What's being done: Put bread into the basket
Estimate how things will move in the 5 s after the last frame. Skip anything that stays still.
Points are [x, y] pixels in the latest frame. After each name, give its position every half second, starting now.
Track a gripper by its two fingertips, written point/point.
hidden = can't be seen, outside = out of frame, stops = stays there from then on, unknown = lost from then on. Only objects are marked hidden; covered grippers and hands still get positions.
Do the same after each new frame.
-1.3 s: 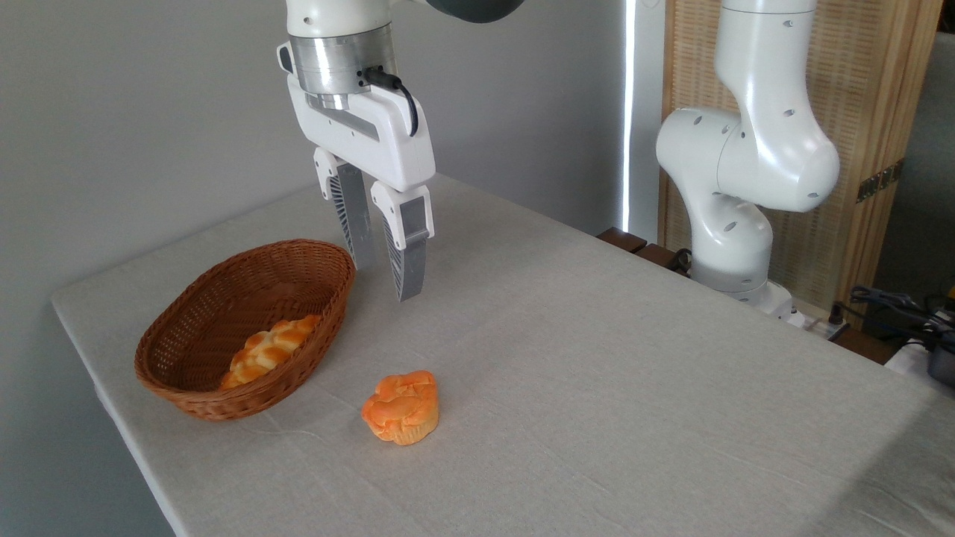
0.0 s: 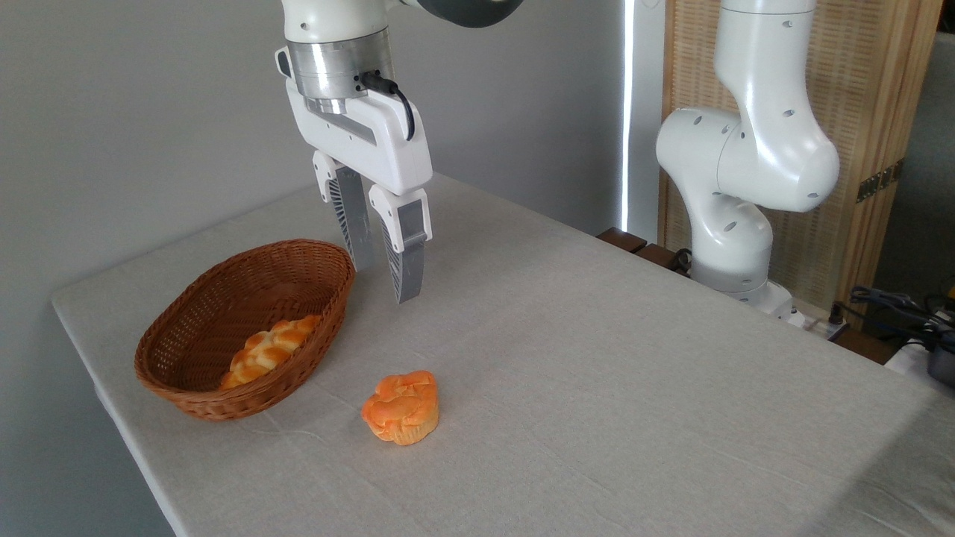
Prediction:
orange-topped muffin: [401, 407] [401, 407] [401, 407] [401, 406] [393, 400] [357, 373] [321, 346] [275, 315] [245, 301] [251, 317] [239, 318]
white gripper with grey fingers: [358, 272]/[400, 303] [360, 273]/[401, 303] [364, 336]/[406, 371] [374, 369]/[415, 405] [375, 389]/[415, 425] [340, 359]/[376, 392] [305, 328]/[337, 360] [258, 296]/[288, 326] [228, 283]/[257, 313] [236, 297]/[268, 328] [232, 284]/[274, 318]

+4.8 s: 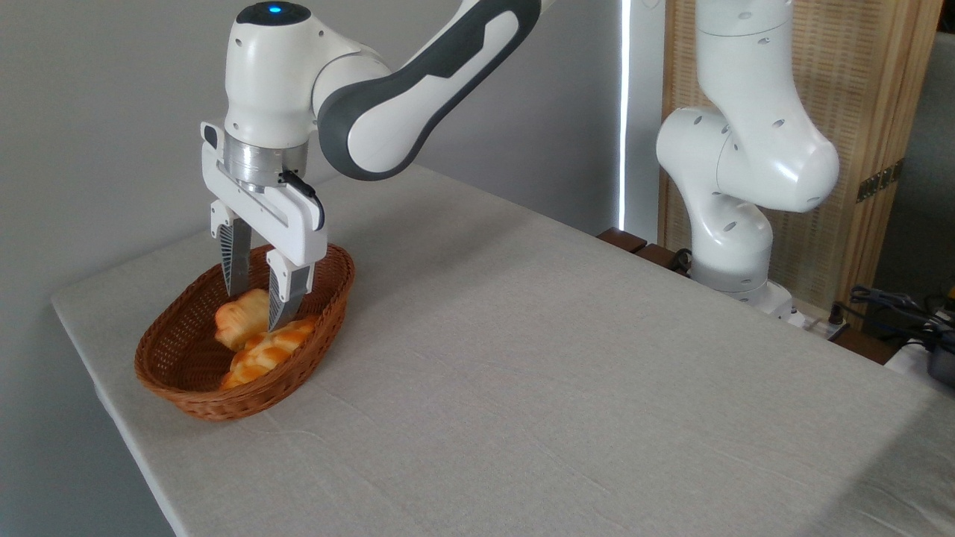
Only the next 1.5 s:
orange-topped muffin: [246, 321] [235, 311] [233, 303] [233, 303]
white gripper with grey fingers: [231, 297]/[272, 331] [262, 264]/[304, 298] [327, 251]/[372, 284] [360, 261]/[407, 294]

